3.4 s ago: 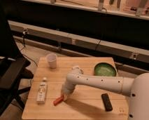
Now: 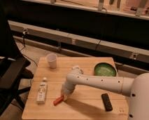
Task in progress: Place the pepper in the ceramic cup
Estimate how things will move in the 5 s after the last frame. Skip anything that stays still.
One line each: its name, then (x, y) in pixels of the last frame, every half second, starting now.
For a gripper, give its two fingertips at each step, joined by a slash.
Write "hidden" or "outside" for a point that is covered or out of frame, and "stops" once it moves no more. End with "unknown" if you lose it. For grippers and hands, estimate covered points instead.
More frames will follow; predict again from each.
robot's right gripper: (64, 97)/(63, 95) (64, 97)/(63, 95) (64, 97)/(63, 95) (64, 97)/(63, 95) (64, 97)/(63, 95) (64, 97)/(63, 95) (64, 97)/(63, 95) (65, 99)/(62, 94) (67, 102)/(59, 90) (67, 103)/(58, 89) (66, 103)/(57, 90)

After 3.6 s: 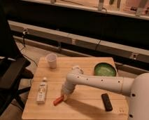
red pepper: (59, 100) (59, 100) (60, 102) (60, 102) (60, 99) (59, 95) (59, 91) (59, 87) (59, 83) (58, 79) (58, 76)
robot's right gripper: (65, 99)/(61, 93) (68, 103)/(59, 89) (67, 103)/(58, 89) (66, 104)/(57, 90) (64, 103)/(57, 95) (60, 100)/(58, 97) (60, 94)/(59, 93) (60, 89)/(59, 88) (61, 83)/(60, 82) (61, 77)/(61, 76) (62, 72)/(61, 71)

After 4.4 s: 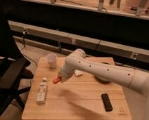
red pepper: (58, 80) (58, 76) (57, 73) (56, 70) (56, 66) (55, 63) (54, 60) (54, 59) (53, 58) (53, 57) (52, 56)
robot's right gripper: (61, 78)/(61, 77) (62, 73)/(61, 72) (61, 69)/(61, 68) (61, 65)/(60, 64) (60, 62)/(59, 61) (59, 60)/(59, 59) (58, 59)/(58, 58) (58, 58)/(57, 57) (57, 57)/(57, 56) (57, 56)/(56, 55) (55, 55)/(55, 54)

